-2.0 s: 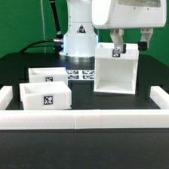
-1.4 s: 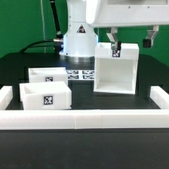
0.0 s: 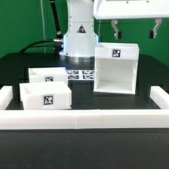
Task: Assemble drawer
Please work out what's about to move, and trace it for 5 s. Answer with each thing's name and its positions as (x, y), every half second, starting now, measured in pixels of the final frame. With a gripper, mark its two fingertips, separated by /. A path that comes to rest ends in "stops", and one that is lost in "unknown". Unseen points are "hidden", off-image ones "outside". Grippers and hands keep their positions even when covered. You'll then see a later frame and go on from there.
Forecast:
white drawer housing: (116, 68) (116, 68) (116, 68) (115, 68) (114, 68) (115, 70) (118, 74) (120, 79) (127, 84) (128, 84) (127, 82)
gripper: (122, 38)/(149, 38) (123, 43)/(149, 42) (123, 51)/(148, 51) (130, 52)/(140, 52) (135, 52)/(136, 52) (134, 53)/(136, 53) (138, 56)/(140, 56) (142, 61)/(144, 60) (149, 64)/(151, 64) (150, 64)/(152, 64) (154, 64)/(156, 64)

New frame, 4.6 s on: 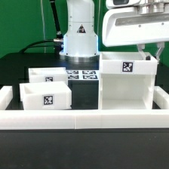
white drawer housing: (128, 84) (127, 82) (129, 81) (134, 81) (140, 83) (144, 86) (146, 88) stops
gripper: (151, 64)/(152, 64) (155, 65)/(157, 65) (149, 65)/(151, 64) (151, 64)/(152, 64) (152, 66)/(153, 66) (158, 71)/(160, 71) (160, 73)/(161, 73) (144, 67)/(162, 66) (119, 44)/(144, 38) (107, 46)/(137, 41) (83, 49)/(114, 43)

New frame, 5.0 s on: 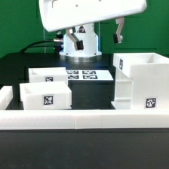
white drawer with knob: (46, 96) (46, 96) (46, 96) (46, 96) (46, 96) (46, 96) (46, 96) (45, 96) (43, 96) (44, 96) (49, 92)
gripper: (83, 49)/(114, 43) (75, 50)/(107, 46) (61, 63)/(91, 58) (59, 65)/(89, 61) (51, 83)/(78, 80) (49, 87)/(76, 84) (46, 97)/(73, 94) (49, 98)/(72, 96) (59, 97)/(62, 96) (61, 97)/(62, 97) (64, 91)/(66, 91)

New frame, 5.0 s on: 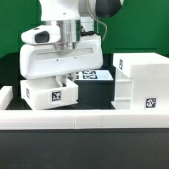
white drawer with knob: (49, 92) (56, 93) (62, 94) (69, 94) (71, 95) (70, 96) (65, 97) (68, 99) (84, 100) (87, 100) (93, 100)
gripper: (64, 91)/(66, 91) (64, 92)/(65, 91) (63, 92)/(64, 91) (64, 92)/(65, 91) (65, 92)/(65, 91) (63, 92)/(63, 92) (60, 94)/(60, 93) (61, 96)/(61, 95) (74, 96)/(74, 95) (76, 97)/(76, 96) (81, 98)/(81, 97)

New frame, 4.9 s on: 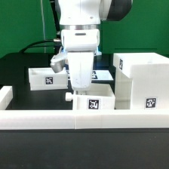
white drawer with knob: (93, 100) (96, 100) (98, 100) (103, 100) (104, 100) (105, 101) (106, 101) (109, 101) (111, 103) (115, 103) (120, 103)
gripper: (81, 97)/(81, 97) (84, 98)/(84, 97) (87, 98)/(87, 98) (90, 98)/(90, 98) (92, 98)/(92, 97) (93, 98)/(92, 97) (93, 98)/(93, 97) (95, 98)/(95, 97) (97, 100)/(97, 99) (99, 100)/(99, 99) (105, 100)/(104, 99)

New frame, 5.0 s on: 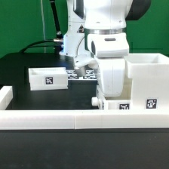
white drawer with knob: (120, 103) (120, 103) (120, 103) (120, 103) (120, 103) (120, 103) (120, 103) (120, 103) (123, 103) (131, 103) (135, 103)
gripper: (105, 100)/(104, 99) (106, 101)/(104, 93) (107, 85)/(104, 76) (86, 81)/(85, 72) (74, 90)/(72, 81) (69, 100)/(66, 89) (86, 105)/(84, 93) (87, 105)/(85, 93) (97, 106)/(93, 94) (109, 106)/(105, 94) (113, 106)/(108, 94)

